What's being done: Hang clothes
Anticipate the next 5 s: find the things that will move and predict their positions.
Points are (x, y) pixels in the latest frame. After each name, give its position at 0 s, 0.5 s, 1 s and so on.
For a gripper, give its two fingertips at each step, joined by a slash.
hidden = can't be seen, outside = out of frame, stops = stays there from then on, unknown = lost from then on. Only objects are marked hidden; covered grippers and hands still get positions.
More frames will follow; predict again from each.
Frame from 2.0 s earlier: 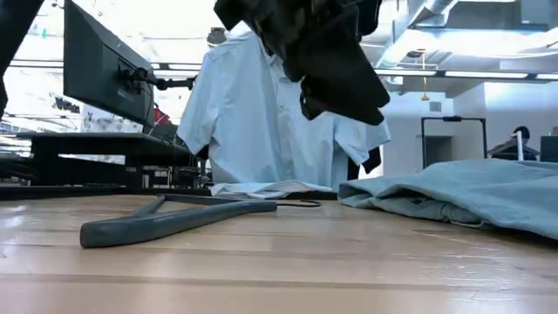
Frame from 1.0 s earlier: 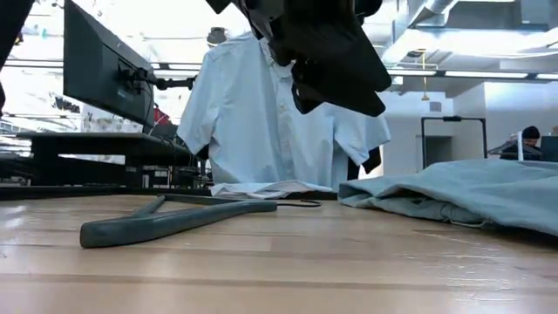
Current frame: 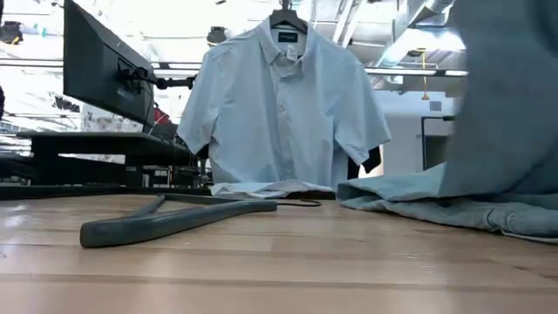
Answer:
light blue jeans: (497, 159) (481, 170) (466, 181) (454, 192) (461, 198) (473, 202) (475, 207) (477, 212) stops
left gripper: outside outside outside (365, 128)/(375, 119) (352, 123)/(361, 109) (289, 79)/(296, 72) (279, 57)/(287, 51) (270, 34)/(278, 30) (265, 21)/(273, 17) outside (195, 75)/(205, 76)
right gripper: outside outside outside (372, 124)/(381, 125) (366, 111)/(385, 117) (381, 97)/(397, 105) outside outside outside outside outside

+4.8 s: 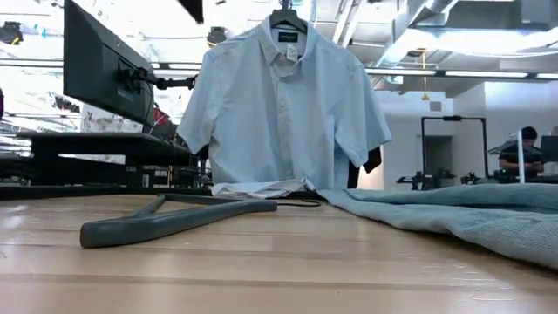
dark gray clothes hanger: (194, 216) (194, 216) (201, 215) (209, 214) (211, 214) (213, 214) (219, 215) (229, 201) (260, 131) (236, 184) (228, 201)
left gripper: (198, 24)/(203, 21) (192, 153)/(207, 158) (198, 184)/(213, 180) (208, 200)/(225, 195) (214, 201)/(230, 199) (212, 202)/(226, 200) (208, 204)/(218, 201) (207, 195)/(214, 193) (220, 146)/(226, 143) (217, 133)/(222, 130) (212, 133)/(217, 130)
right gripper: outside (534, 49)/(556, 46) (515, 23)/(556, 18) (487, 21)/(539, 51) (472, 24)/(527, 80) (473, 32)/(524, 84) (475, 47)/(520, 92) (475, 52)/(514, 84) (472, 17)/(506, 15) outside outside

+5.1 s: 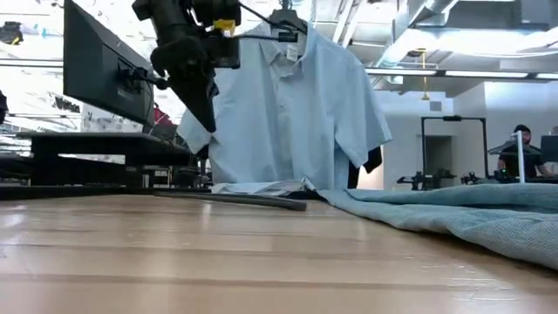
dark gray clothes hanger: (228, 201) (222, 201) (216, 201) (210, 201) (210, 201) (210, 201) (210, 200) (227, 152) (246, 70) (233, 36) (236, 31)
left gripper: (211, 133)/(216, 130) (203, 154)/(209, 151) (194, 175)/(201, 172) (186, 196)/(194, 194) (181, 182)/(189, 176) (178, 188)/(186, 184) (180, 196)/(186, 194) (187, 158)/(193, 155) (198, 90)/(205, 86) (220, 54)/(226, 50) (226, 45)/(232, 40)

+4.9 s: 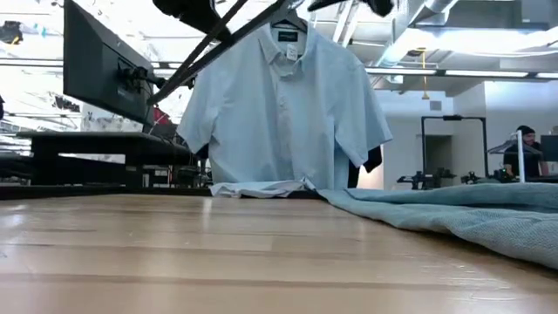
dark gray clothes hanger: (235, 31) (238, 31) (274, 42) (367, 11) (388, 2) hidden hidden hidden (392, 2) (395, 2) (397, 3)
light blue jeans: (478, 215) (478, 215) (478, 215) (478, 215) (478, 215) (476, 218) (453, 223) (423, 231) (430, 234) (428, 236) (365, 223)
left gripper: (226, 44)/(232, 39) (228, 47)/(234, 42) (229, 48)/(235, 41) (245, 48)/(251, 32) (355, 74)/(366, 53) (389, 156)/(411, 145) (378, 199)/(403, 195) (349, 142)/(368, 132) (434, 102)/(457, 59) (417, 173)/(447, 146) (324, 210)/(345, 206)
right gripper: (308, 10)/(316, 0) (289, 19)/(295, 9) (290, 7)/(296, 2) outside outside outside outside outside outside outside outside

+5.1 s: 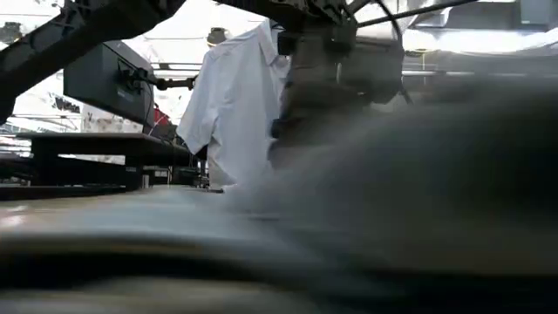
dark gray clothes hanger: (397, 3) hidden (397, 5) (398, 6) (407, 10) (446, 28) (461, 37) (464, 38) (463, 41) (461, 42) (461, 45)
light blue jeans: (344, 218) (279, 157) (170, 170) (155, 166) (155, 166) (155, 166) (155, 167) (156, 175) (156, 175) (155, 171) (148, 171)
left gripper: (305, 209)/(323, 206) outside (92, 218)/(126, 214) (70, 57)/(100, 39) (182, 20)/(194, 18) (266, 73)/(282, 61) (253, 144)/(271, 139) (247, 177)/(268, 174) (240, 180)/(260, 177) (232, 163)/(255, 160) (221, 171)/(243, 168)
right gripper: outside outside outside outside outside outside (452, 17)/(448, 7) (450, 21)/(445, 11) (444, 26)/(439, 17) (440, 28)/(435, 19) (439, 31)/(435, 22)

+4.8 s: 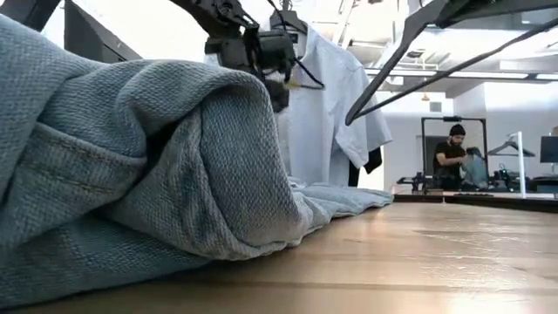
dark gray clothes hanger: (460, 43) (461, 49) (464, 63) (469, 88) (473, 107) (475, 108) (476, 108) (476, 108) (473, 105) (469, 103) hidden
light blue jeans: (155, 171) (137, 171) (126, 171) (125, 172) (126, 179) (129, 182) (129, 179) (131, 179) (132, 160) (174, 133) (208, 124)
left gripper: (231, 167)/(256, 164) (205, 178)/(223, 175) (199, 182)/(213, 179) (221, 175)/(236, 171) (246, 177)/(262, 172) (258, 189)/(276, 184) (265, 192)/(280, 188) (268, 192)/(276, 190) (265, 164)/(273, 162) (260, 106)/(268, 103) outside
right gripper: (439, 28)/(434, 19) (441, 35)/(436, 25) (444, 50)/(439, 40) (448, 78)/(443, 68) (452, 100)/(446, 91) (454, 103)/(448, 94) (454, 104)/(448, 95) (454, 105)/(448, 95) (452, 101)/(446, 92) (447, 96)/(441, 88) outside

